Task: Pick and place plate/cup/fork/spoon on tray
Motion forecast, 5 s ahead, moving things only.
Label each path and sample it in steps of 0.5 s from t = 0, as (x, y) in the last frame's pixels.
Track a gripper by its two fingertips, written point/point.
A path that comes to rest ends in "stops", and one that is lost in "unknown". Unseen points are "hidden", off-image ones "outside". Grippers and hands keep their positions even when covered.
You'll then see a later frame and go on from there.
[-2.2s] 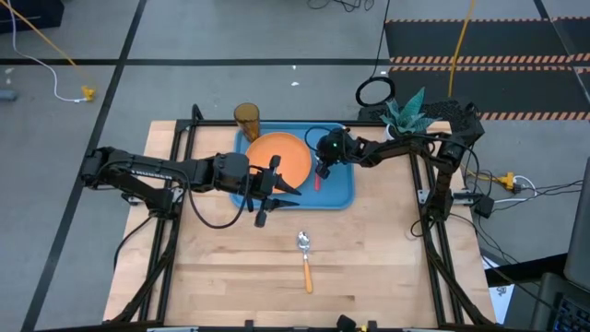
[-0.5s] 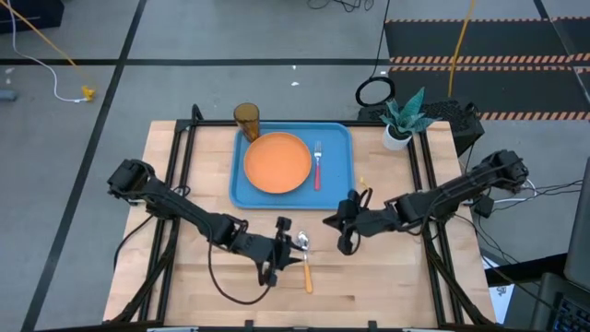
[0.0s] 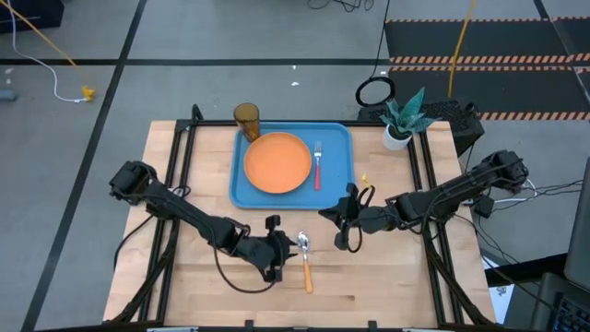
spoon with orange handle: (306, 262) (306, 262) (306, 262) (315, 255) (327, 243) (327, 243) (327, 243) (327, 243) (327, 243) (328, 243) (325, 238)
robot's left gripper: (296, 245)/(296, 254) (306, 267)/(306, 275) (301, 256)/(302, 264) (306, 247)/(307, 255) (310, 247)/(312, 254) (300, 231)/(301, 240) (263, 199)/(266, 206) (263, 213)/(266, 221) (264, 217)/(267, 225) stops
robot's right gripper: (319, 212)/(319, 212) (319, 210)/(319, 210) (319, 209)/(319, 209) (318, 209)/(318, 209) (324, 212)/(324, 212) (321, 226)/(322, 223) (324, 239)/(328, 232) (321, 241)/(326, 236) (322, 240)/(327, 235) (324, 241)/(328, 235) (326, 237)/(327, 236)

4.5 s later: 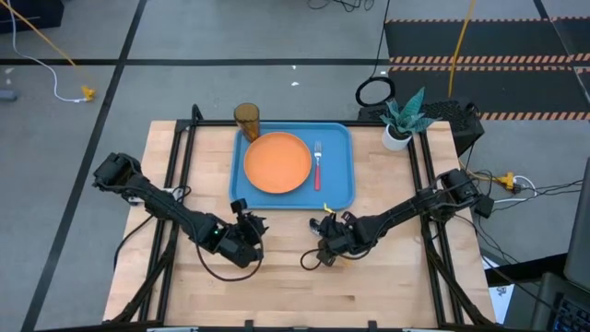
spoon with orange handle: (328, 243) (325, 238) (323, 234) (324, 205) (326, 176) (328, 160) (331, 164) stops
robot's left gripper: (265, 218)/(268, 226) (266, 218)/(268, 226) (266, 221)/(268, 228) (266, 221)/(268, 229) (268, 221)/(270, 229) (267, 223)/(268, 231) (263, 221)/(263, 229) (263, 222)/(263, 230) (266, 224)/(267, 232) (269, 215)/(269, 223) (257, 170)/(260, 178)
robot's right gripper: (324, 241)/(328, 235) (326, 237)/(327, 236) (320, 229)/(320, 228) (321, 188)/(321, 187) (325, 157)/(325, 157) (325, 156)/(326, 156) (329, 160)/(330, 160) (332, 161)/(333, 161) (332, 162)/(334, 162) (330, 152)/(336, 151) (330, 150)/(334, 145)

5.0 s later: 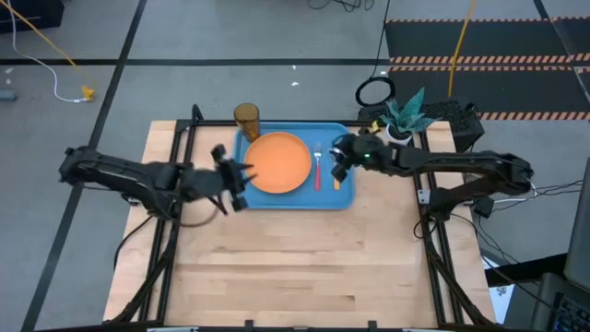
robot's left gripper: (257, 170)/(260, 178) (239, 171)/(241, 180) (243, 190)/(243, 191) (243, 193)/(243, 193) (242, 190)/(242, 191) (242, 186)/(242, 187) (242, 186)/(242, 187) (242, 186)/(242, 187) (243, 193)/(243, 193) (242, 196)/(242, 197) (235, 193)/(235, 194)
robot's right gripper: (330, 150)/(334, 145) (340, 168)/(340, 167) (349, 182)/(349, 182) (353, 187)/(353, 187) (357, 197)/(357, 197) (363, 206)/(363, 206) (368, 201)/(368, 201) stops

